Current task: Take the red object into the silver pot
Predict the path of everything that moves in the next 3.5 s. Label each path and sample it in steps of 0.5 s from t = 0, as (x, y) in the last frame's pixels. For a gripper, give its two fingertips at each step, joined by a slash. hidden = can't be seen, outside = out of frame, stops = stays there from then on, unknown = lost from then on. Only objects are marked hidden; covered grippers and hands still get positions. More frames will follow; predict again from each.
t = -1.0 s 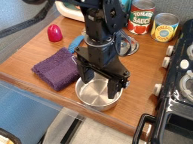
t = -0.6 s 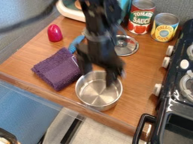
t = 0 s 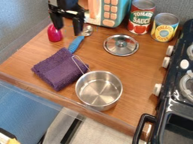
red dome-shaped object: (55, 33) (55, 33) (55, 33) (53, 33) (53, 29) (58, 17) (80, 36) (107, 73)
black robot gripper: (59, 28)/(78, 34) (47, 23)/(64, 29) (45, 27)/(61, 33) (44, 32)/(58, 37) (44, 31)/(58, 36) (48, 19)/(63, 25) (69, 37)/(85, 45) (96, 72)/(111, 84)

